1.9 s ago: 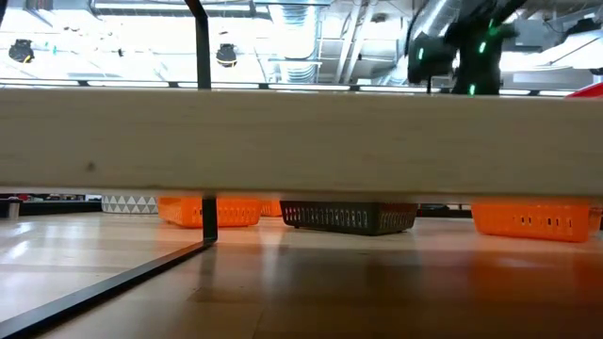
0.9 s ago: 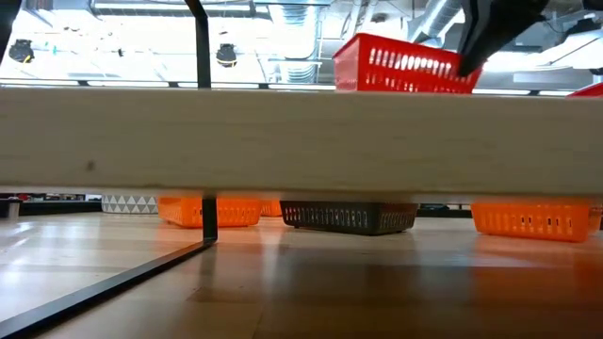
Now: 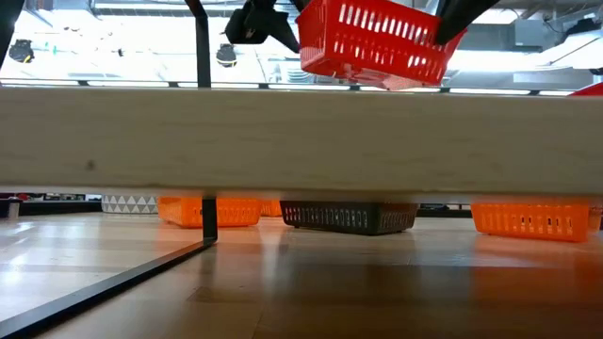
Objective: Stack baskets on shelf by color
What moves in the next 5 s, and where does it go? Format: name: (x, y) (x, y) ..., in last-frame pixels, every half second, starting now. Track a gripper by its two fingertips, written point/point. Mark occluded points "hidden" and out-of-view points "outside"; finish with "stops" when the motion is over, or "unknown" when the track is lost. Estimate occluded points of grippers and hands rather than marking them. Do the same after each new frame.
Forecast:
red plastic basket: (379, 40) (375, 42) (402, 22) hidden (432, 4) (462, 10) (524, 18) (572, 21) (583, 21) (589, 26) (589, 35)
left gripper: (301, 53)/(314, 23) (308, 43)/(316, 28) (312, 37)/(318, 31) outside outside outside outside outside outside outside outside

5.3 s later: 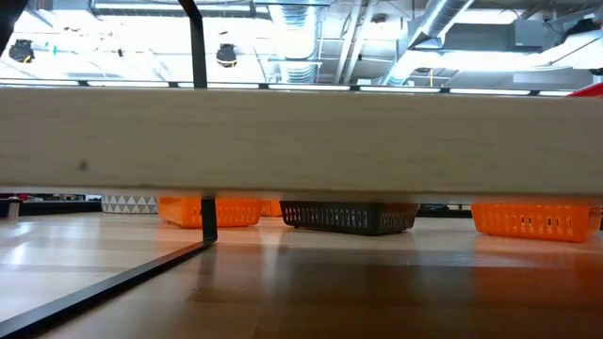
red plastic basket: hidden hidden hidden hidden hidden (599, 43) (597, 40) (597, 40) (594, 85) (591, 86) (588, 84)

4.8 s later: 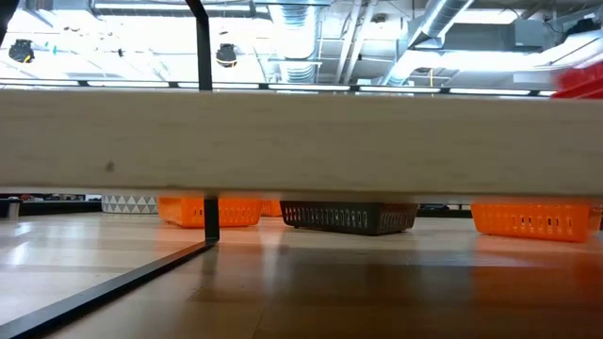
black plastic basket: (349, 210) (349, 210) (349, 210) (349, 210) (349, 210) (349, 210) (349, 210) (349, 210) (349, 210) (361, 181) (393, 107)
left gripper: outside outside outside outside outside (348, 29)/(355, 16) (323, 101)/(339, 93) (299, 174)/(323, 171) (303, 192)/(318, 190) (320, 167)/(327, 166) (349, 101)/(355, 98)
right gripper: outside outside (533, 95)/(562, 79) (537, 109)/(565, 94) (541, 80)/(568, 66) outside outside outside outside outside outside

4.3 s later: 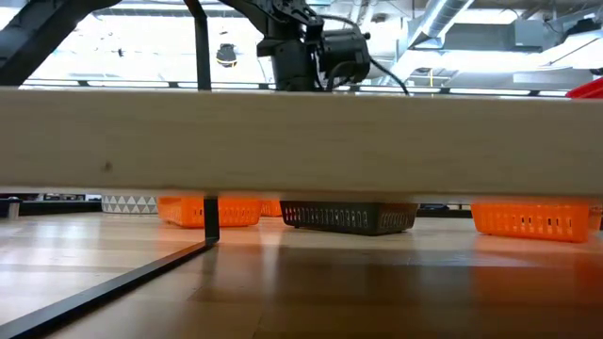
black plastic basket: (349, 210) (381, 136) (413, 63) (450, 11) (500, 41) (506, 48) (518, 60) (537, 66) (539, 66) stops
left gripper: (309, 194)/(316, 193) (337, 127)/(344, 125) (366, 61)/(371, 58) (391, 20)/(396, 17) (401, 74)/(407, 70) (408, 88)/(413, 84) (421, 102)/(427, 98) (422, 108)/(448, 94) (429, 111)/(457, 94) (408, 100)/(430, 85) (388, 88)/(403, 76)

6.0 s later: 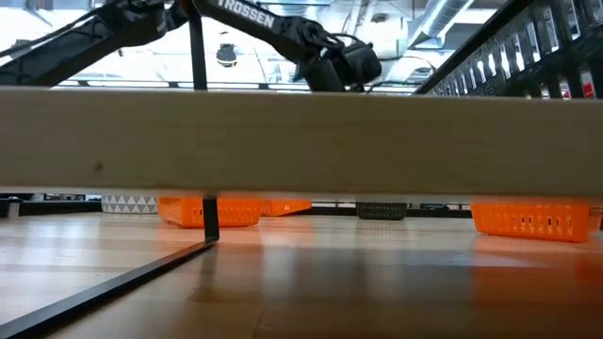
black plastic basket: (381, 205) (381, 205) (392, 205) (403, 205) (403, 205) (399, 205) (388, 206) (379, 207) stops
left gripper: (353, 162)/(372, 155) (355, 181)/(374, 177) (373, 179)/(389, 175) (373, 126)/(390, 117) (349, 27)/(360, 14) outside outside outside (314, 94)/(334, 87) (309, 157)/(333, 149) (317, 178)/(339, 170)
right gripper: outside outside outside outside (418, 122)/(437, 124) (393, 173)/(405, 174) (380, 140)/(388, 138) (373, 89)/(380, 85) outside outside outside

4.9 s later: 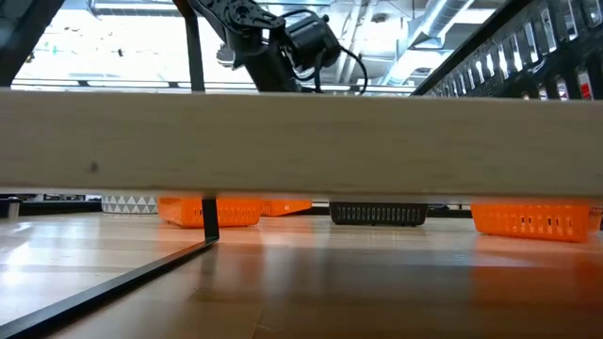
black plastic basket: (379, 207) (375, 203) hidden hidden (477, 4) (488, 21) (493, 28) (503, 32) (509, 38) (510, 41) (511, 44)
left gripper: (316, 175)/(339, 167) (328, 194)/(335, 191) (346, 157)/(352, 154) (389, 84)/(394, 81) (431, 13)/(437, 9) (429, 41)/(435, 37) (431, 43)/(437, 39) (437, 44)/(442, 40) (441, 45)/(447, 41) (442, 50)/(447, 45) (442, 54)/(448, 49)

